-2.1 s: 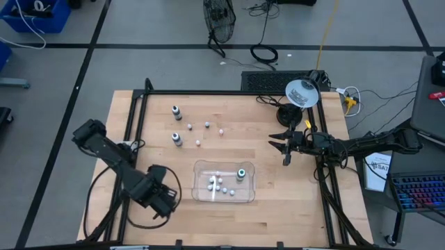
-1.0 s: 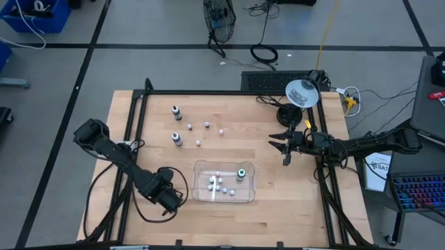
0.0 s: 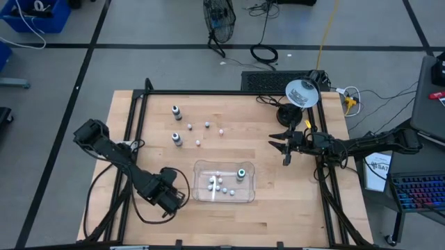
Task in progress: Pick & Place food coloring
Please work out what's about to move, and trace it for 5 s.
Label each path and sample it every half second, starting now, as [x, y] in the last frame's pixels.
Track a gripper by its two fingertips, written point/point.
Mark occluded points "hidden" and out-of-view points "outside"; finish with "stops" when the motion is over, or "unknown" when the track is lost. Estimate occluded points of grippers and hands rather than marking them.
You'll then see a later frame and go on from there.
blue food coloring bottle: hidden [195, 168] hidden hidden hidden hidden hidden [204, 173] stops
robot's left gripper: [165, 187]/[171, 191] [178, 172]/[183, 177] [202, 165]/[205, 171] [202, 168]/[206, 174] [201, 170]/[205, 176] [200, 168]/[206, 177] [185, 142]/[193, 150] [167, 128]/[179, 136] [169, 132]/[180, 139] [170, 137]/[180, 143] [172, 137]/[179, 142]

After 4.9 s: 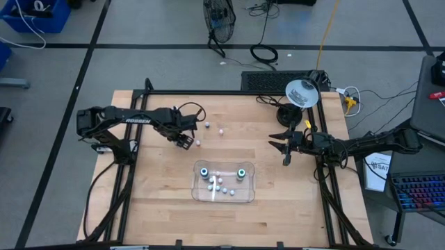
dark food coloring bottle: [177, 140] hidden hidden hidden hidden hidden hidden hidden hidden [204, 193] [204, 193]
robot's left gripper: [171, 136]/[179, 142] [179, 138]/[184, 142] [197, 152]/[201, 158] [199, 182]/[203, 188] [199, 185]/[203, 191] [199, 186]/[203, 192] [201, 187]/[207, 196] [203, 178]/[210, 188] [175, 120]/[186, 128] [168, 96]/[178, 100] [170, 106]/[180, 109]

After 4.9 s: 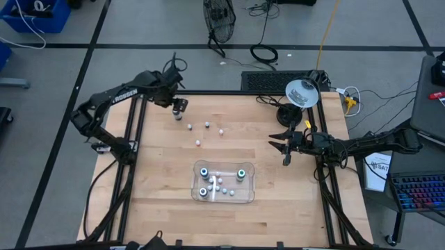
robot's left gripper: [169, 106]/[178, 109] [171, 108]/[180, 112] [172, 110]/[181, 114] [173, 111]/[181, 115] [175, 109]/[184, 113] [173, 111]/[181, 115] [173, 110]/[181, 114] [175, 110]/[180, 113] [194, 118]/[198, 122] [233, 162]/[234, 170] [244, 183]/[244, 191]

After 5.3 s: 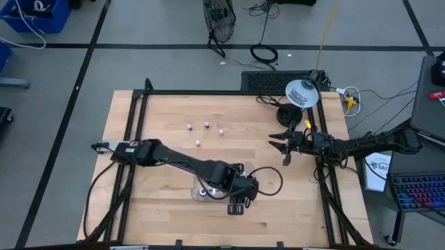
robot's left gripper: [245, 188]/[244, 196] [244, 189]/[244, 196] [246, 190]/[246, 199] [251, 184]/[252, 194] [236, 166]/[236, 177] [203, 133]/[204, 145] [206, 146]/[204, 156] [181, 138]/[179, 147] [179, 136]/[178, 145] [181, 139]/[180, 148] [181, 139]/[180, 148]
robot's right gripper: [269, 141]/[270, 136] [269, 141]/[270, 137] [269, 141]/[270, 136] [269, 141]/[270, 137] [269, 141]/[270, 137] [269, 141]/[270, 137] [269, 141]/[270, 136] [270, 139]/[271, 134] [270, 139]/[271, 135] [270, 139]/[271, 135] [254, 131]/[255, 126]

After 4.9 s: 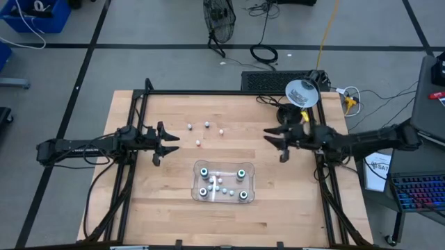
robot's right gripper: [265, 133]/[265, 129] [226, 126]/[227, 121] [221, 134]/[222, 125] [219, 134]/[220, 126] [219, 134]/[219, 126] [219, 134]/[220, 127] [220, 134]/[221, 127] [220, 133]/[220, 128] [219, 132]/[219, 130] [221, 140]/[221, 138] [222, 173]/[221, 171]

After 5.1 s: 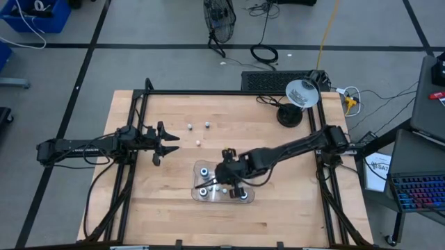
robot's right gripper: [222, 175]/[222, 173] [227, 180]/[226, 178] [229, 186]/[229, 184] [228, 189]/[227, 182] [223, 172]/[222, 165] [202, 123]/[204, 113] [208, 117]/[209, 109] [207, 123]/[208, 115] [206, 126]/[207, 118] [205, 128]/[206, 120] [206, 129]/[207, 122]

